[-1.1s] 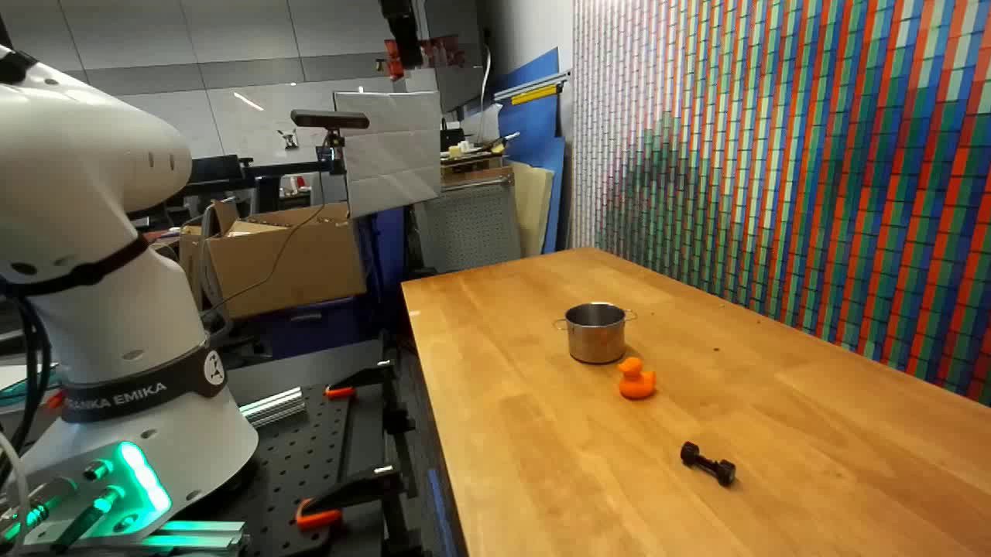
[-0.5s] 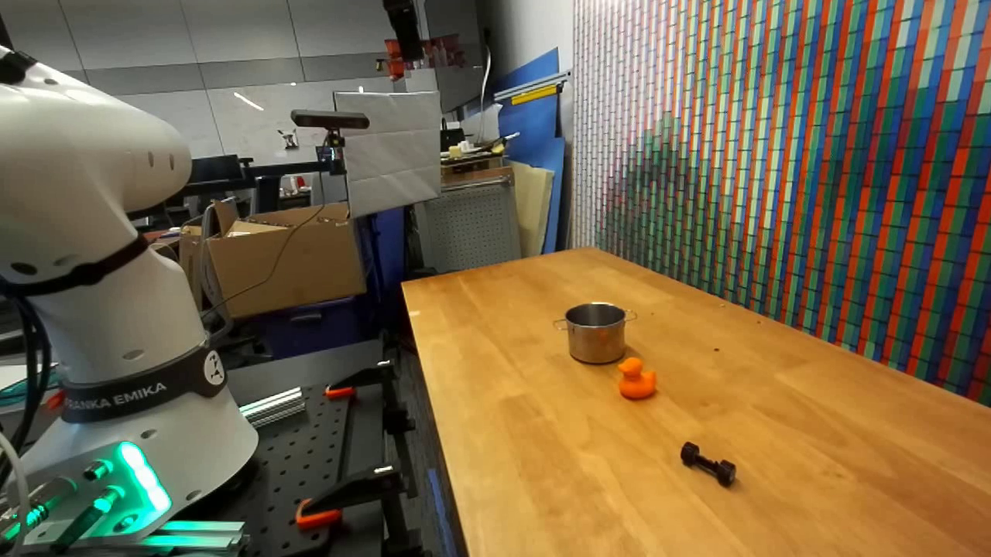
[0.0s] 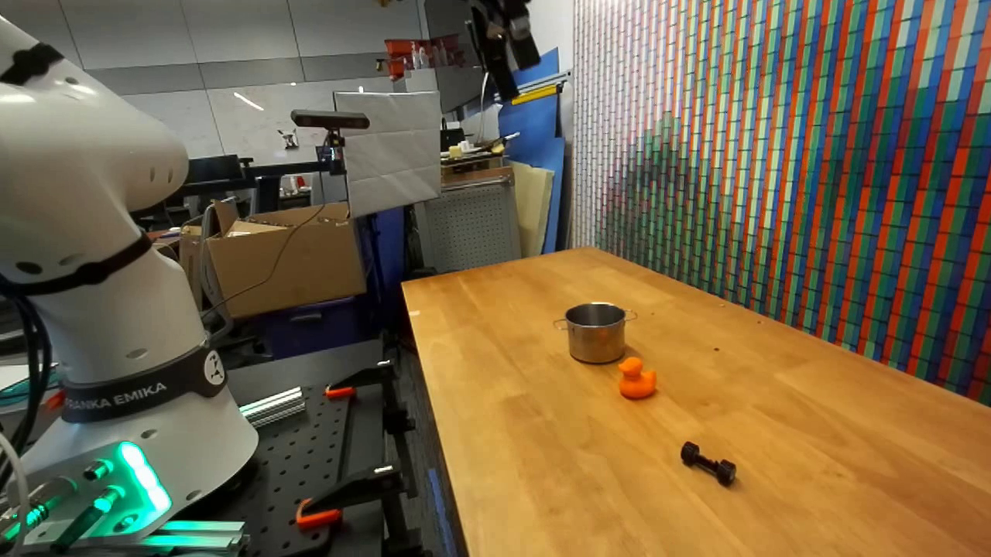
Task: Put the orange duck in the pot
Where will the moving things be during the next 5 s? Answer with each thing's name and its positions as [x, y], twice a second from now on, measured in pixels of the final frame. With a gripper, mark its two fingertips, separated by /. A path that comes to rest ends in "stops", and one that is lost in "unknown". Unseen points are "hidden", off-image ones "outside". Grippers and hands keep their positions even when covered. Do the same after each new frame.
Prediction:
orange rubber duck: [636, 379] [636, 379] [636, 379] [636, 379] [636, 379] [639, 381] [644, 387] [640, 374] [617, 325] [594, 277] [583, 265]
gripper: [532, 64]/[513, 97] [603, 200]/[573, 203] [628, 292]/[597, 281] [648, 348]/[615, 330] [667, 366]/[635, 349] [651, 379]/[626, 362] [651, 399]/[634, 382] [643, 398]/[636, 388] [663, 355]/[655, 346] [617, 259]/[610, 254] [571, 264]/[565, 260]

